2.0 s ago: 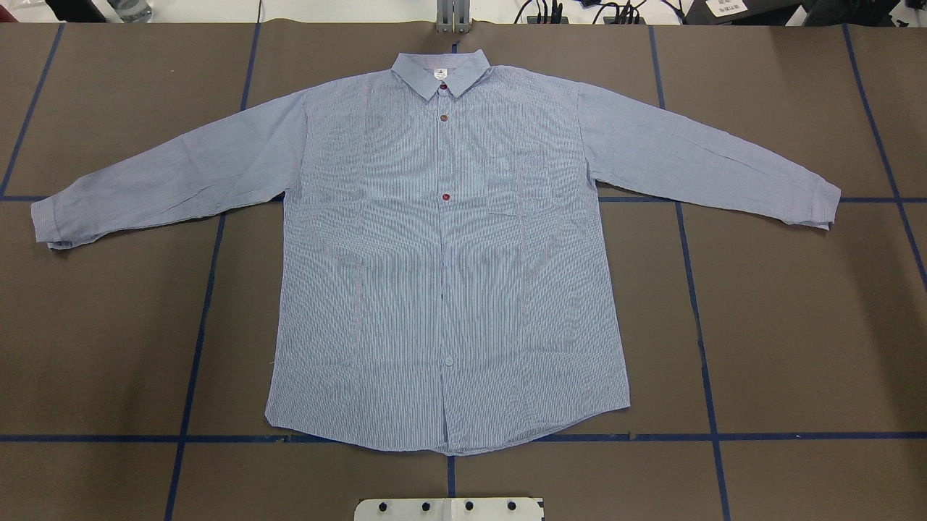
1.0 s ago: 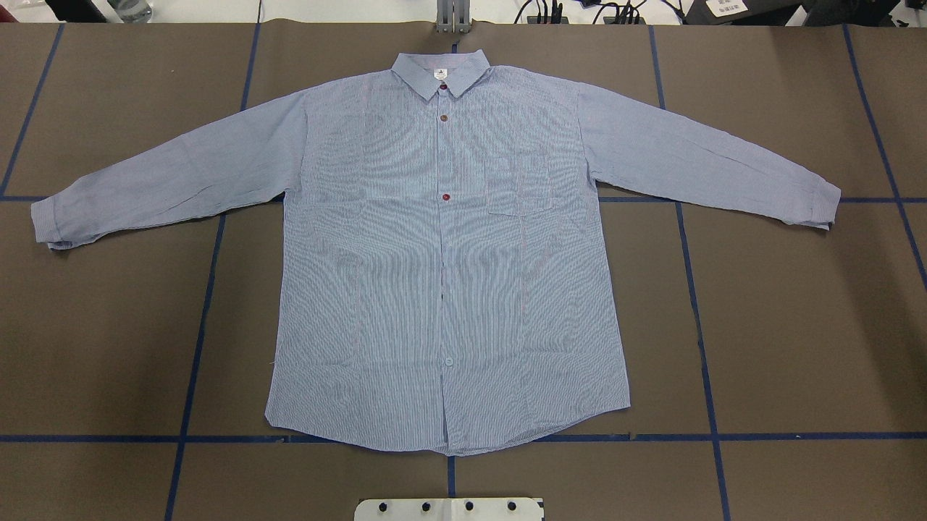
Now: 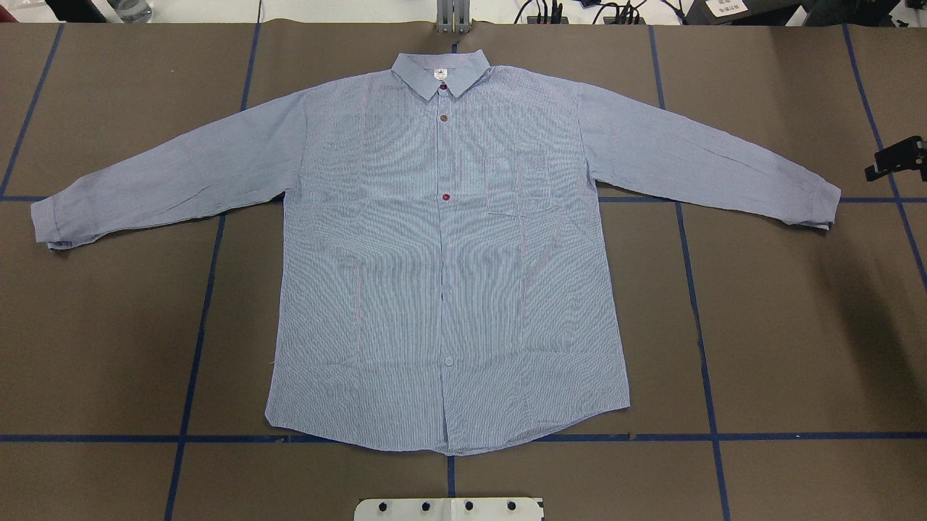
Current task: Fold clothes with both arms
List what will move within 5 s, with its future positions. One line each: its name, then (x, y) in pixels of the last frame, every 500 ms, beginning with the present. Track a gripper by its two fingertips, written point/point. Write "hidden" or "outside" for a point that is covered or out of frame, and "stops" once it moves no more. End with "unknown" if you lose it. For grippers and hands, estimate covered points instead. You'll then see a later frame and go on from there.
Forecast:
light blue striped shirt: (440, 243) (440, 243) (440, 243) (440, 243) (440, 243) (439, 242) (434, 241) (423, 242) (411, 245) stops
robot's right gripper: (875, 176)/outside (837, 212)/(882, 213) (816, 221)/(861, 222) (810, 223)/(850, 224) (811, 221)/(832, 221) (815, 211)/(817, 211) (789, 164)/(790, 164) (686, 94)/(688, 94) (529, 62)/(531, 62) (434, 69)/(436, 69) (414, 112)/(415, 111)

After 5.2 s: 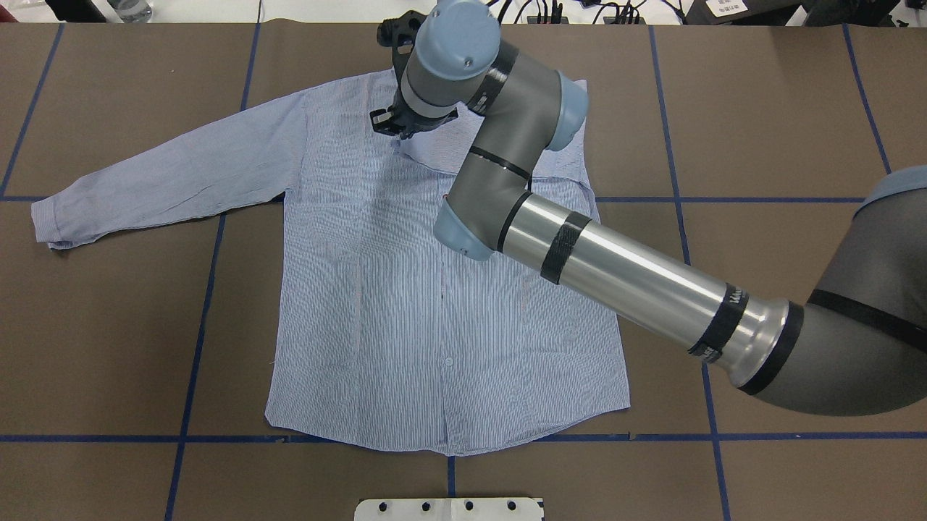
robot's right gripper: (406, 132)/(407, 132) (389, 162)/(392, 161) (352, 165)/(386, 155) (358, 153)/(407, 140) (380, 145)/(429, 140) (387, 153)/(435, 150) (380, 156)/(428, 154) (368, 162)/(416, 159) (368, 166)/(416, 163) (346, 161)/(394, 158) (298, 159)/(350, 156)

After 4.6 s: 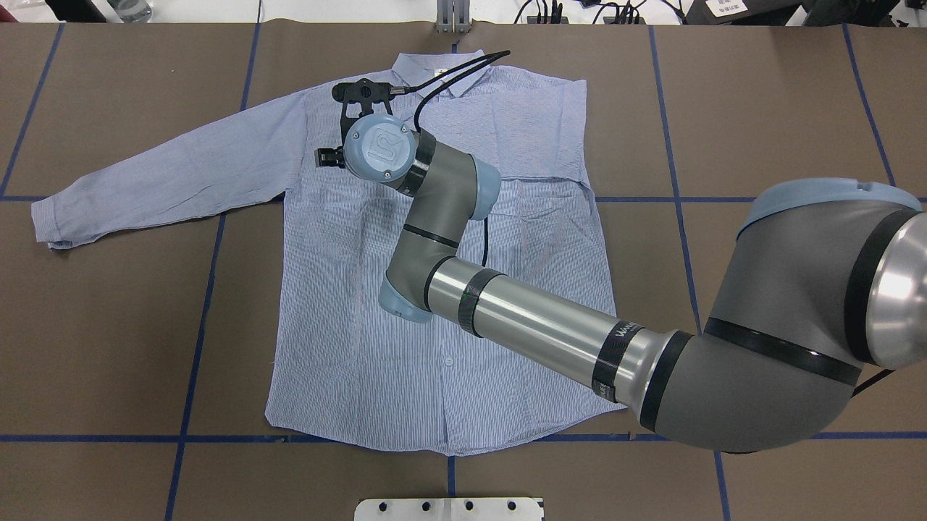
robot's left gripper: outside outside outside outside outside outside/(39, 184) (1, 218)/(43, 203) (11, 226)/(45, 214) (20, 230)/(49, 221) (23, 230)/(52, 221) (33, 234)/(57, 226)
robot's right gripper: (336, 158)/(385, 156) (288, 164)/(341, 161) (281, 170)/(335, 168) (314, 152)/(374, 152) (447, 141)/(509, 141) (562, 125)/(625, 113) (592, 125)/(654, 112) stops

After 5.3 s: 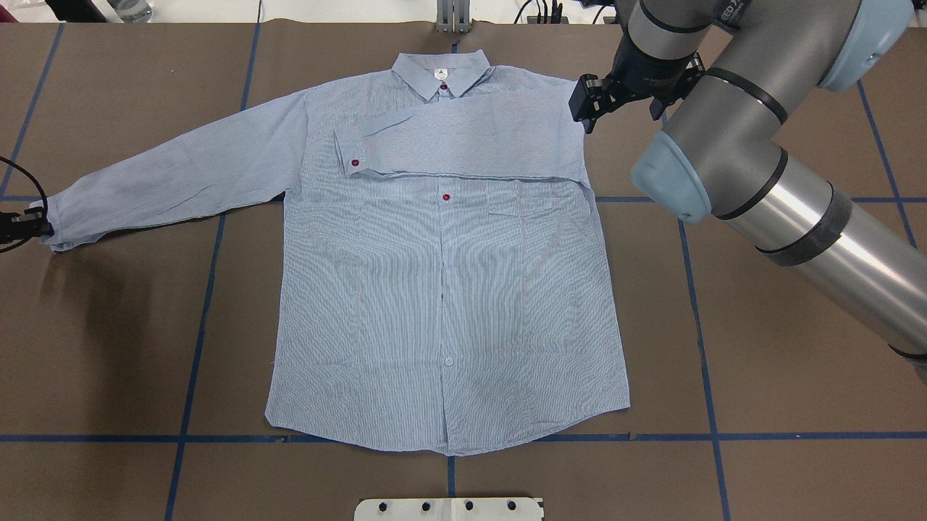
light blue striped shirt: (407, 249) (410, 249) (418, 248) (430, 251) (442, 255) stops
robot's left gripper: (40, 231)/(55, 227) (62, 216)/(62, 216) (67, 125)/(67, 125) (147, 16)/(147, 16) (321, 58)/(322, 58) (402, 62)/(403, 62) (437, 61)/(437, 61) (454, 64)/(454, 64) (486, 119)/(487, 119) (503, 165)/(503, 165) (517, 164)/(536, 151)
robot's right gripper: (589, 129)/(650, 116) (592, 130)/(653, 117) (631, 145)/(692, 133) (709, 152)/(768, 136) (764, 153)/(823, 137) (770, 156)/(828, 140) (771, 157)/(829, 142) (774, 161)/(832, 146) stops

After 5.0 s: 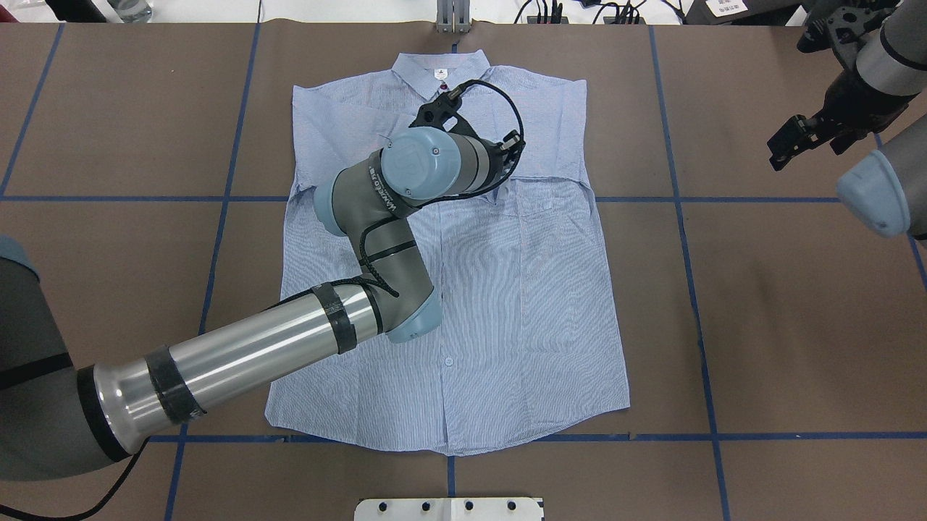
robot's left gripper: (520, 164)/(541, 150) (514, 170)/(560, 146) (460, 199)/(508, 180) (374, 216)/(428, 204) (328, 226)/(383, 217) stops
robot's right gripper: (775, 165)/(831, 149) (772, 163)/(827, 147) (751, 174)/(807, 165) (667, 244)/(720, 245) (603, 338)/(656, 339) (597, 378)/(649, 378) (595, 400)/(643, 399) (598, 406)/(637, 405) (606, 411)/(626, 411) (610, 408)/(626, 407) (617, 404)/(619, 404)

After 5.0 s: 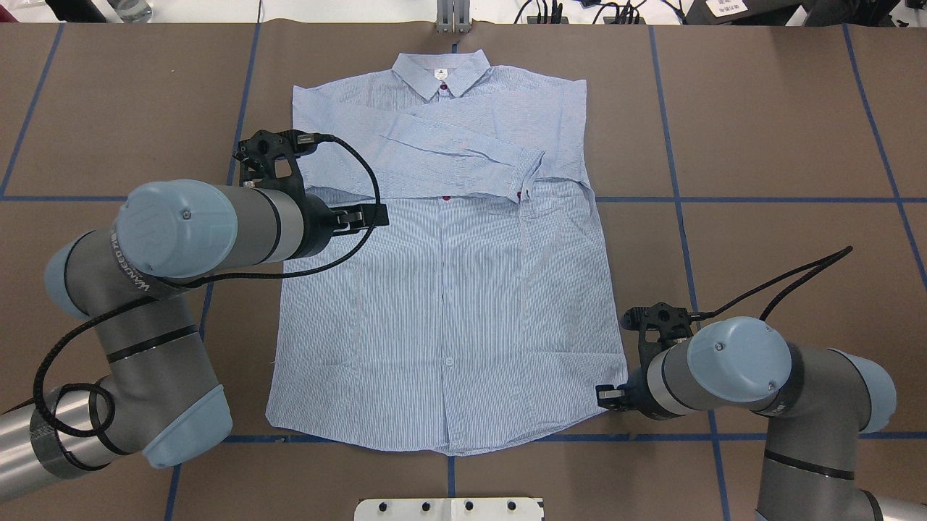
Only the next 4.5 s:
robot's left gripper: (325, 227)/(380, 218) (315, 238)/(370, 229) (274, 302)/(328, 288) (255, 375)/(309, 360) (264, 420)/(313, 404) (259, 422)/(305, 407) (256, 417)/(301, 402) (257, 413)/(294, 400) (261, 413)/(293, 402) (271, 411)/(285, 406)
robot's right gripper: (618, 404)/(619, 404) (616, 393)/(617, 393) (612, 384)/(613, 384) (609, 381)/(610, 381) (608, 380)/(609, 380) (609, 376)/(610, 376) stops

